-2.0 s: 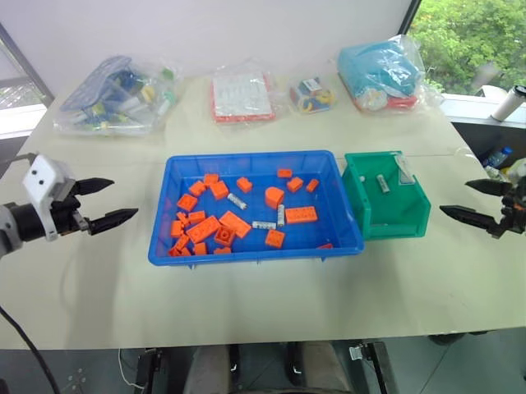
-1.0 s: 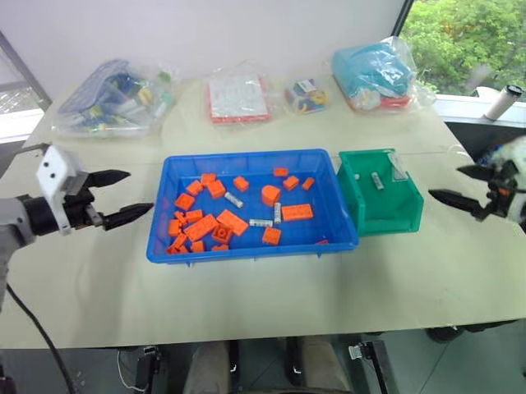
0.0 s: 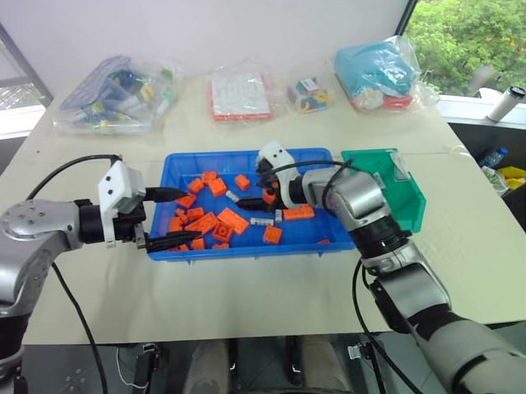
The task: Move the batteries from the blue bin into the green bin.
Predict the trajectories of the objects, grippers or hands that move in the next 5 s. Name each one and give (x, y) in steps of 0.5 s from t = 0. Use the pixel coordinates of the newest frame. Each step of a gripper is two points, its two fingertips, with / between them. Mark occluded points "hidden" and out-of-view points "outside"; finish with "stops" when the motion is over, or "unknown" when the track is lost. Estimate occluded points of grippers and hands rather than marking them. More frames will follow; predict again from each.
rounded orange brick: (271, 195) hidden hidden hidden hidden (294, 194) hidden hidden hidden hidden hidden
long orange brick: (298, 212) (299, 213) (307, 215) (309, 216) (309, 216) (309, 216) (303, 215) stops
left gripper: (188, 194)/(202, 233) (187, 191)/(203, 229) (186, 183)/(203, 221) (191, 179)/(206, 217) (193, 174)/(209, 212) (213, 189)/(227, 227) (203, 187)/(218, 224) (192, 186)/(209, 222) (183, 184)/(200, 219) (181, 184)/(199, 218) (184, 180)/(202, 215)
right gripper: (256, 173)/(236, 203) (233, 182)/(221, 211) (228, 194)/(226, 206) (229, 190)/(222, 213) (230, 198)/(228, 209) (294, 139)/(289, 142) (267, 159)/(260, 171) (241, 181)/(231, 204) (236, 182)/(226, 205) (229, 192)/(222, 213) (244, 196)/(239, 206)

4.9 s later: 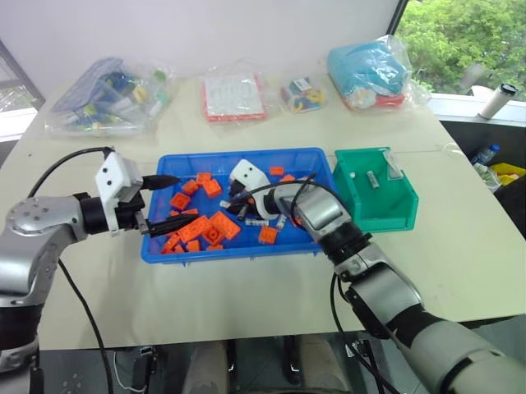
grey battery: (231, 206) hidden hidden hidden (367, 188) hidden (367, 188) hidden (364, 184) stops
grey battery: (256, 222) (259, 222) (261, 222) (262, 221) (263, 218) (287, 168) (371, 187) hidden (370, 189) stops
square orange brick: (267, 235) (269, 235) (271, 235) (272, 235) (275, 235) (279, 236) (275, 236) (277, 236) (276, 235) (272, 234) (269, 234)
left gripper: (181, 180)/(199, 215) (198, 179)/(215, 215) (216, 178)/(231, 214) (209, 178)/(224, 215) (204, 178)/(221, 216) (213, 173)/(229, 211) (223, 172)/(237, 209) (222, 172)/(236, 209) (215, 175)/(231, 212) (212, 173)/(228, 211) (211, 170)/(228, 208)
right gripper: (229, 199)/(226, 209) (305, 183)/(291, 193) (381, 167)/(355, 177) (286, 193)/(272, 212) (263, 211)/(259, 221) (282, 166)/(278, 172) (372, 159)/(348, 172) (304, 182)/(288, 206) (298, 200)/(286, 224) (297, 207)/(283, 231) (294, 207)/(281, 228)

